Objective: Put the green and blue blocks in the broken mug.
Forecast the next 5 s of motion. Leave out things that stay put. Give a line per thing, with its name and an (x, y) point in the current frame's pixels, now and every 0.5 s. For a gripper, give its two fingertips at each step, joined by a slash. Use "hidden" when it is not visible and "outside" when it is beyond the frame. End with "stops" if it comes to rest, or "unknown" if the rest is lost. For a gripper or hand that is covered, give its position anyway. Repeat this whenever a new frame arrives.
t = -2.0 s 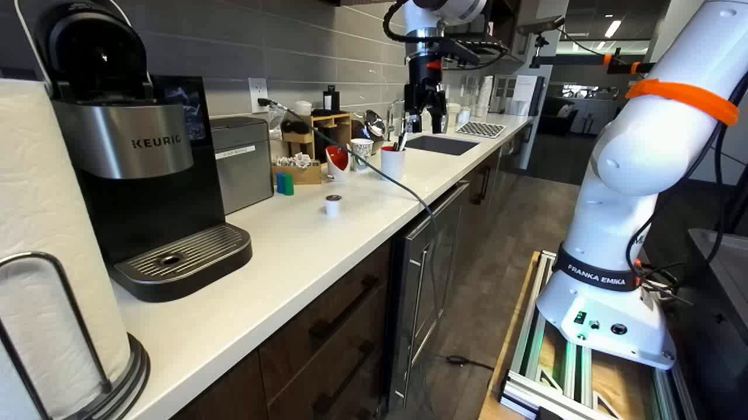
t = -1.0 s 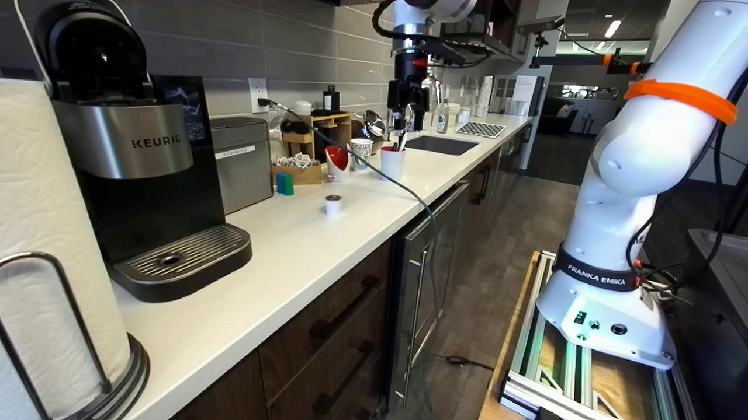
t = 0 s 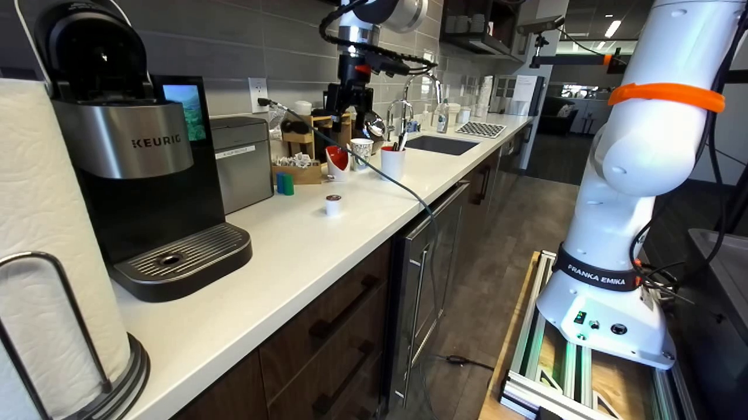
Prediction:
green block: (288, 184) (288, 184) (288, 184) (288, 184) (288, 184) (288, 184) (288, 184) (291, 180) (306, 157) (327, 138) (338, 131)
gripper: (358, 130)/(338, 132) (320, 154)/(298, 159) (317, 172)/(298, 183) (303, 174)/(280, 184) (302, 172)/(279, 182) (304, 170)/(282, 180) (296, 177)/(280, 184) (291, 177)/(283, 181) (305, 155)/(298, 157) (333, 133)/(325, 134) (344, 129)/(335, 127)

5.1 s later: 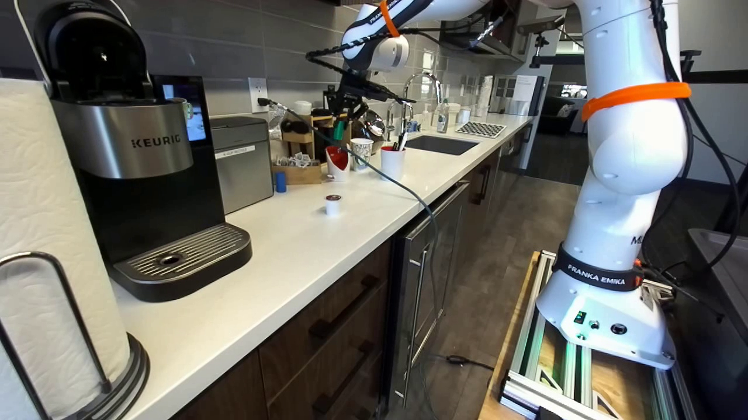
green block: (339, 131) (338, 142) (339, 159) stops
gripper: (345, 129)/(336, 127) (343, 137)/(334, 136) (341, 144)/(332, 144) (338, 138)/(333, 138) (344, 117)/(324, 115) (328, 138)/(299, 137) (321, 182)/(296, 189) (309, 182)/(288, 192) (299, 181)/(284, 188) (306, 176)/(294, 182) (300, 173)/(288, 177)

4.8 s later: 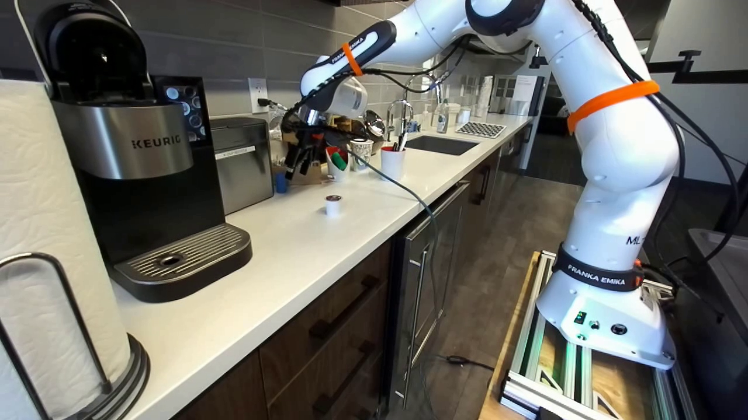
blue block: (280, 182) (280, 182) (278, 182) (278, 182) (278, 182) (296, 161) (321, 129) (334, 125) (341, 137) stops
gripper: (303, 174)/(290, 179) (295, 174)/(284, 177) (284, 172)/(273, 176) (284, 173)/(274, 178) (282, 175)/(277, 177) (298, 157)/(294, 159) (327, 120)/(323, 118) (339, 115)/(333, 115) (350, 130)/(343, 131) stops

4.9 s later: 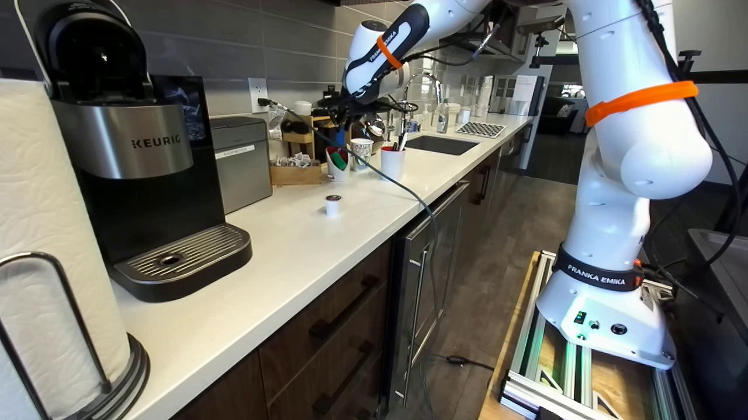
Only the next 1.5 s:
blue block: (340, 136) (337, 152) (339, 176) (341, 201)

